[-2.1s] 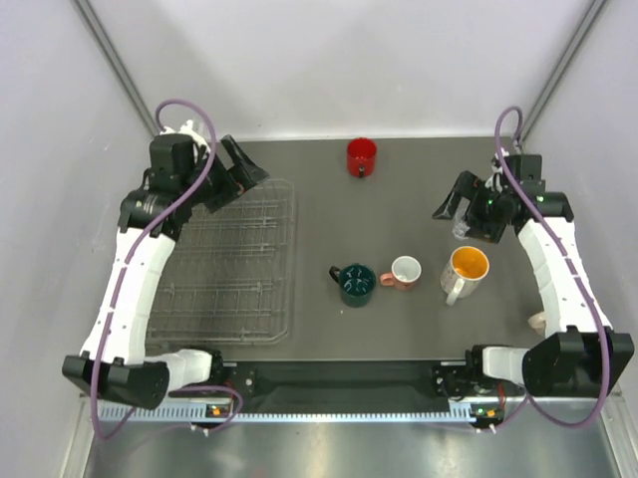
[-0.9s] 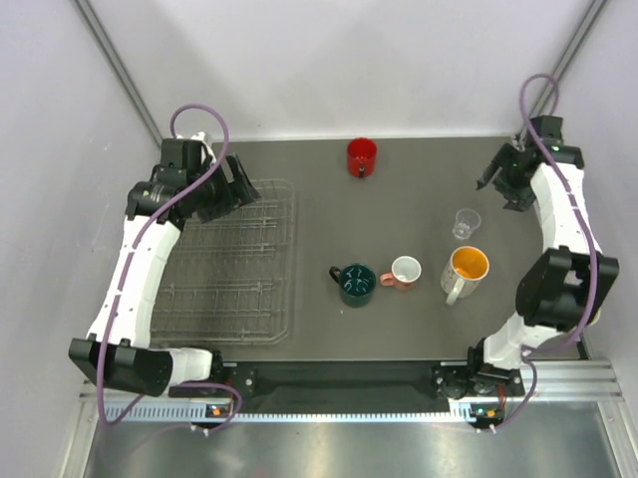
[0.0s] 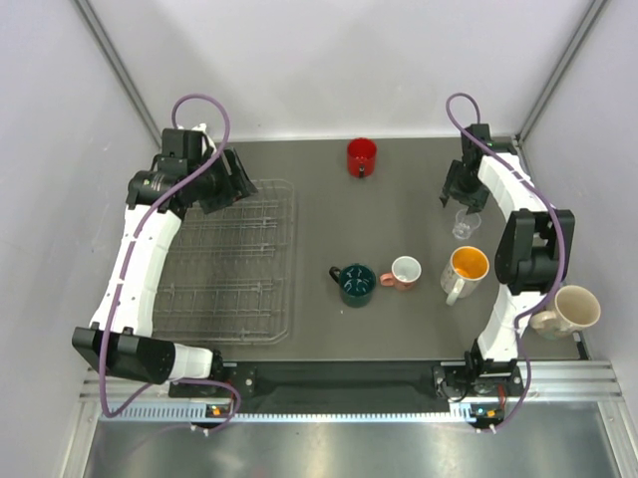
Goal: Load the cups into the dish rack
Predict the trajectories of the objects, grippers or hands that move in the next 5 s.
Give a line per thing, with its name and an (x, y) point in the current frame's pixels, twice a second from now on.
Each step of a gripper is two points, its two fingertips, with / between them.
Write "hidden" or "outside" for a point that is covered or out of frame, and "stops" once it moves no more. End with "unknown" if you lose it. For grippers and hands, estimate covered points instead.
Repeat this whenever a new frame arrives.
clear glass cup: (466, 224) (466, 224) (466, 224) (440, 207) (411, 186) (344, 174) (322, 175) (313, 180) (309, 182) (296, 185) (268, 192)
robot's left gripper: (232, 202)/(255, 192) (231, 201)/(253, 192) (230, 201)/(251, 192) (231, 198)/(252, 190) (250, 201)/(272, 190) (279, 195)/(297, 184) (291, 191)/(305, 179) (294, 192)/(304, 181) (296, 192)/(304, 183) (291, 194)/(300, 186) (260, 205)/(276, 196)
robot's right gripper: (446, 207)/(465, 213) (446, 207)/(465, 213) (448, 214)/(463, 218) (453, 217)/(454, 217) (407, 179)/(407, 179) (346, 169)/(346, 169) (326, 171)/(326, 171) (320, 174)/(320, 174) (314, 178)/(314, 179) (314, 184)/(316, 196) (389, 204)/(407, 215)

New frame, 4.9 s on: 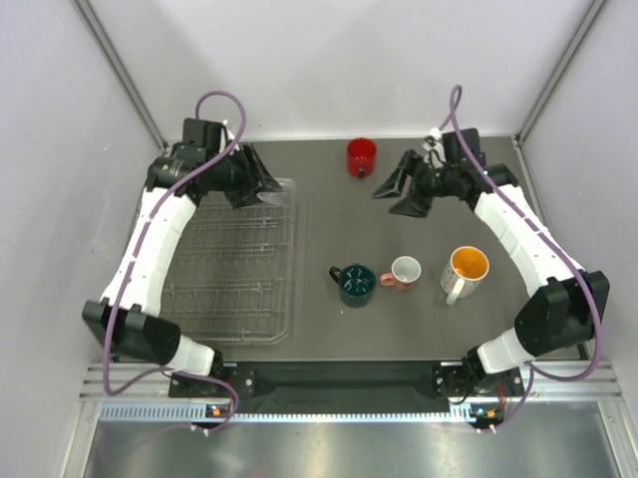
clear glass cup: (270, 192) (261, 192) (254, 197) (255, 203) (255, 204) stops
robot's left gripper: (264, 199)/(279, 190) (254, 203)/(270, 196) (247, 209)/(263, 202) (249, 213)/(264, 206) (249, 214)/(264, 207) (242, 218)/(268, 208) (233, 200)/(263, 187) (240, 217)/(266, 203) (244, 230)/(269, 216) stops
robot's right gripper: (372, 198)/(387, 210) (409, 214)/(429, 223) (426, 213)/(446, 223) (425, 214)/(445, 224) (425, 214)/(445, 224) (425, 215)/(445, 225) (413, 208)/(435, 216) (374, 167)/(396, 172) (368, 150)/(390, 157) (368, 150)/(385, 156) (368, 156)/(374, 158)

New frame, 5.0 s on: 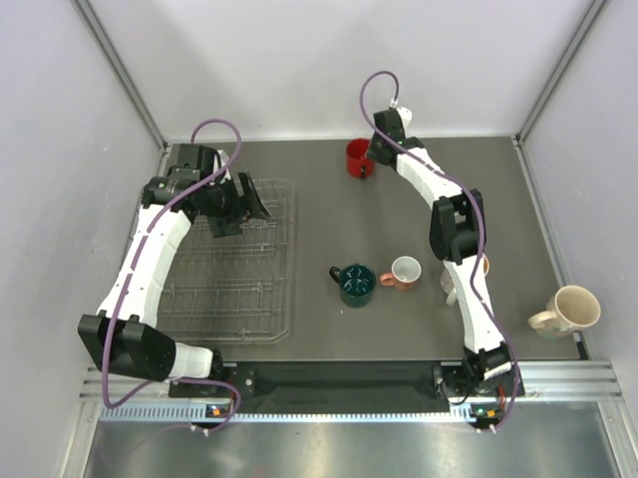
red mug: (360, 158) (355, 163) (352, 163) (348, 152) (339, 142) (325, 142) (316, 138) (317, 152) (320, 158) (324, 159) (317, 164)
robot's left gripper: (242, 231)/(268, 218) (245, 225)/(270, 212) (266, 209)/(287, 196) (301, 185)/(313, 168) (319, 171)/(328, 152) (321, 168)/(329, 154) (329, 178)/(334, 171) (325, 194)/(333, 183) (317, 192)/(324, 182) (325, 188)/(327, 185) (323, 188)/(325, 187)
robot's right gripper: (368, 156)/(374, 157) (368, 162)/(369, 163) (367, 170)/(368, 171) (356, 152)/(356, 153) (340, 146)/(340, 147) (324, 150)/(324, 151) (314, 154)/(314, 155) (319, 169)/(319, 170) (324, 171)/(324, 172) (323, 175)/(323, 176) (324, 173)/(321, 187)

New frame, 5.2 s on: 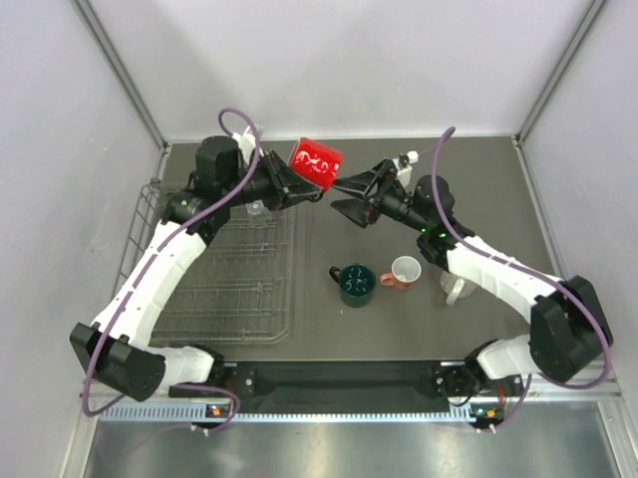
red mug: (314, 165) (266, 171) (234, 193) (221, 197) (221, 200) (224, 206) (225, 209) stops
robot's left gripper: (316, 190)/(318, 188) (266, 196)/(269, 194) (227, 215)/(230, 213) (218, 221)/(221, 219) (221, 223)/(224, 222) (226, 226)/(229, 225) (226, 227)/(229, 226) (218, 233)/(242, 224) (213, 215)/(240, 197) (267, 274)/(286, 261) (272, 316)/(288, 304)
robot's right gripper: (331, 183)/(333, 202) (367, 242)/(388, 248) (385, 260)/(409, 261) (399, 271)/(425, 272) (407, 284)/(441, 284) (406, 294)/(438, 289) (407, 294)/(439, 289) (408, 291)/(442, 287) (404, 274)/(436, 271) (361, 270)/(386, 265) (349, 273)/(373, 267)

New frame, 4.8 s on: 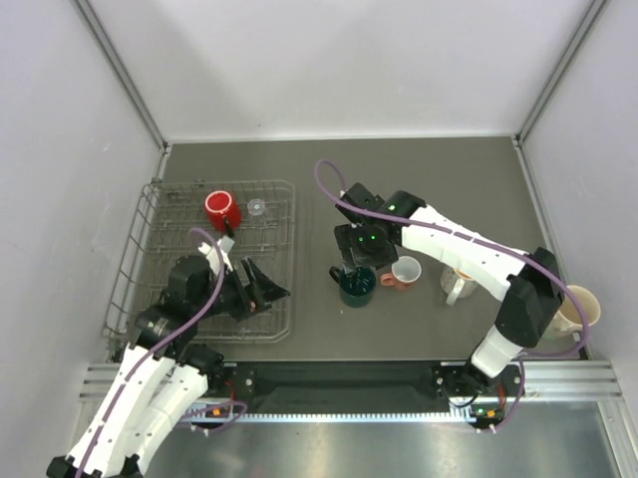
dark green mug: (355, 285) (355, 285) (355, 285) (348, 285) (345, 270) (344, 253) (327, 261) (313, 279) (306, 280) (305, 280) (293, 270)
robot's left gripper: (272, 304)/(289, 293) (268, 311)/(284, 301) (270, 309)/(288, 298) (271, 303)/(288, 292) (283, 309)/(298, 292) (294, 313)/(303, 292) (293, 321)/(297, 292) (297, 308)/(300, 286) (298, 299)/(299, 283) (298, 295)/(299, 291) (291, 289)/(292, 286)
robot's right gripper: (350, 274)/(375, 267) (352, 272)/(374, 265) (357, 276)/(373, 270) (364, 277)/(366, 277) (363, 254)/(363, 254) (362, 236)/(362, 236) (346, 244)/(347, 243) (326, 263)/(326, 262) (321, 262)/(321, 262) (321, 260)/(321, 260) (342, 278)/(365, 245)

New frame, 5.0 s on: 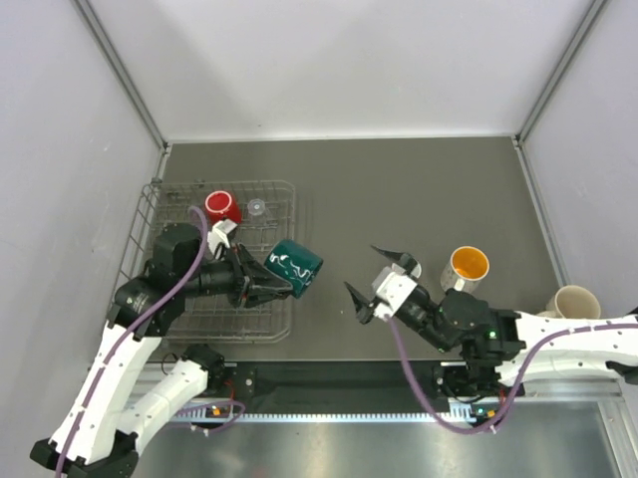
dark green mug: (292, 269) (234, 226) hidden (169, 210) stops
robot's left gripper: (289, 288)/(290, 285) (232, 250)/(236, 248) (197, 216)/(200, 214) (177, 228)/(180, 227) (180, 237)/(182, 235) (176, 232)/(179, 230) (175, 228)/(178, 227) (168, 232)/(185, 219) (168, 226)/(189, 207) (195, 233)/(216, 211) (279, 257)/(304, 251)
robot's right gripper: (346, 279)/(370, 246) (371, 318)/(397, 291) (380, 341)/(399, 311) (404, 339)/(415, 305) (412, 332)/(426, 299) (415, 327)/(431, 297) (416, 324)/(433, 294) (417, 318)/(438, 292) (397, 324)/(427, 304) (363, 320)/(401, 308) (369, 291)/(410, 288)

